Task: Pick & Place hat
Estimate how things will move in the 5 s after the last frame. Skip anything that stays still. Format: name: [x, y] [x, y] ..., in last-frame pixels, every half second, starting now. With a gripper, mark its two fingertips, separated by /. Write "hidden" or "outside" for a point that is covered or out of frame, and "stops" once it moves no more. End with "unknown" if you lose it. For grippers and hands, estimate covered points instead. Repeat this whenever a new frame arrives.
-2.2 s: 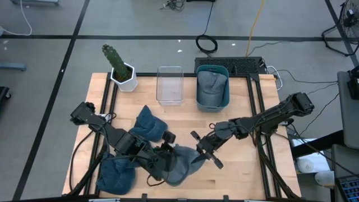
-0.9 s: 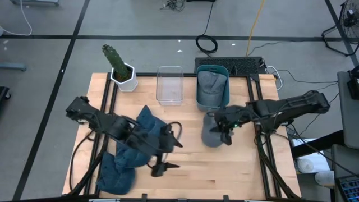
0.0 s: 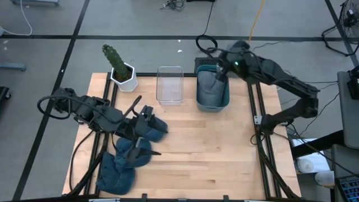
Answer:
gray baseball cap: [237, 55] [206, 62] [207, 79] [214, 85] [212, 87] [210, 91] [210, 92] [211, 91] stops
robot's right gripper: [223, 56]/[223, 56] [204, 48]/[204, 48] [206, 72]/[206, 72] [214, 79]/[214, 79] [211, 97]/[211, 97] [213, 103]/[213, 103] [211, 86]/[211, 86] [216, 85]/[216, 85] [216, 79]/[216, 79] [215, 80]/[216, 73] [215, 78]/[218, 69]

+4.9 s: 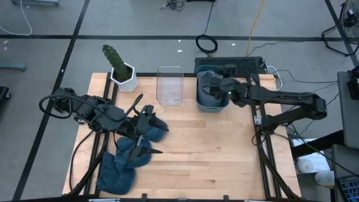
robot's right gripper: [214, 77]/[217, 68] [223, 82]/[223, 81] [222, 82]/[222, 82] [217, 81]/[217, 81] [214, 88]/[214, 88] [216, 81]/[216, 81] [215, 89]/[215, 89] [210, 99]/[210, 99] [213, 95]/[213, 95] [216, 89]/[216, 89] [212, 105]/[212, 105]

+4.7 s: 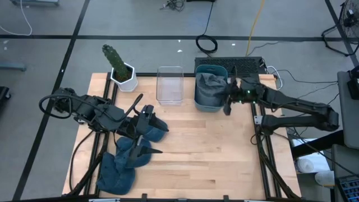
robot's left gripper: [169, 131]/[163, 152] [169, 131]/[163, 152] [169, 131]/[162, 152] [172, 128]/[165, 150] [159, 138]/[156, 155] [143, 124]/[148, 136] [135, 120]/[140, 127] [137, 120]/[143, 125] [135, 121]/[140, 125] [138, 124]/[141, 127] [143, 124]/[143, 124]
robot's right gripper: [214, 94]/[214, 94] [215, 108]/[215, 108] [224, 113]/[224, 113] [229, 105]/[229, 105] stops

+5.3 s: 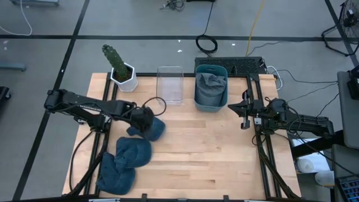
blue baseball cap: [147, 125] [147, 125] [147, 125] [151, 107] [154, 90] [161, 79] [168, 83] [169, 85] [169, 86] stops
robot's left gripper: [150, 128]/[150, 129] [144, 124]/[148, 130] [144, 126]/[148, 131] [151, 132]/[151, 132] [151, 102]/[151, 102] [158, 83]/[158, 83] [163, 88]/[163, 88] [163, 88]/[162, 88] [165, 81]/[163, 86] [170, 81]/[169, 89] [167, 84]/[167, 85]

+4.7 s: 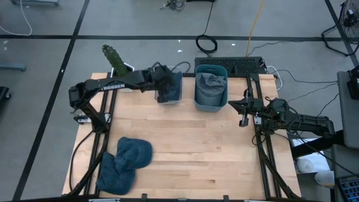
robot's left gripper: [169, 81]/[169, 87] [167, 90]/[167, 90] [166, 83]/[166, 84] [167, 79]/[167, 80] [151, 98]/[151, 105] [154, 138]/[151, 150] [127, 154]/[133, 160] [120, 156]/[127, 161] [118, 158]/[126, 164] [119, 158]/[125, 163] [121, 158]/[128, 163]

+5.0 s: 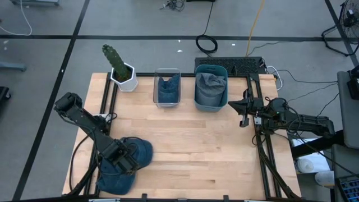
robot's left gripper: [121, 158]/[128, 163] [118, 157]/[125, 163] [118, 157]/[125, 162] [119, 157]/[126, 162] [119, 157]/[126, 162] [119, 157]/[126, 162] [119, 157]/[125, 162] [119, 157]/[125, 162] [121, 159]/[123, 160] [122, 158]/[123, 159] [126, 155]/[127, 156]

